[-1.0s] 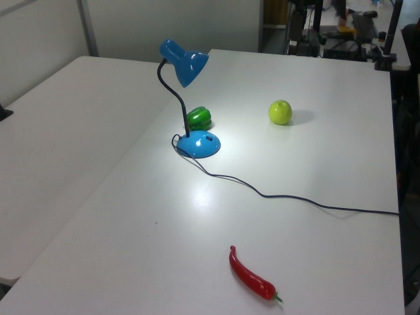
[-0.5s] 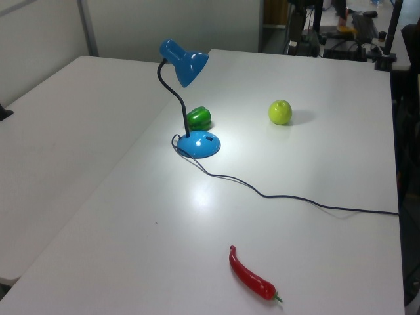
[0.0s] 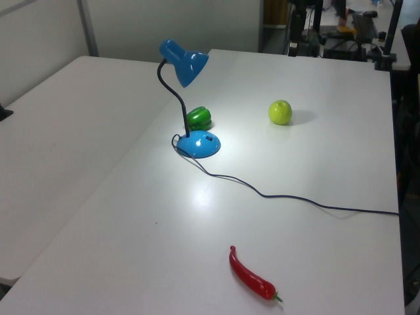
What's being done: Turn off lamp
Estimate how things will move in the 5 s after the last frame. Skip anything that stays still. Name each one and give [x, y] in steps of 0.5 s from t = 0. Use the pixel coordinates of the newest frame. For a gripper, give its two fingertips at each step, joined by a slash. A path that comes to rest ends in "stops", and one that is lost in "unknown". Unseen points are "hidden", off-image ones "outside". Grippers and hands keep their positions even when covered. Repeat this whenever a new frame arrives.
gripper: [293, 47]/[291, 56] [292, 54]/[291, 57] [291, 61]/[291, 61] [277, 80]/[277, 80] [261, 98]/[261, 98] [244, 109]/[244, 109] [227, 117]/[227, 117] [219, 125]/[219, 125] [216, 133]/[216, 133] [214, 136]/[214, 136] [212, 139]/[212, 139]

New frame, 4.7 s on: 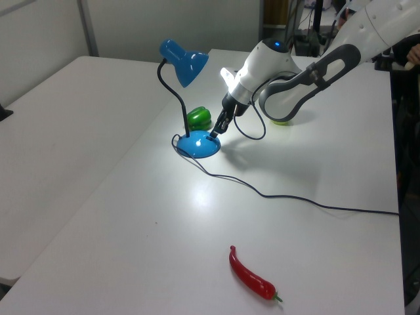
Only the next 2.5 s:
gripper: [212, 136]/[212, 137] [212, 139]/[212, 139] [216, 141]/[216, 141] [251, 118]/[250, 123] [283, 74]/[281, 85] [296, 51]/[293, 61]

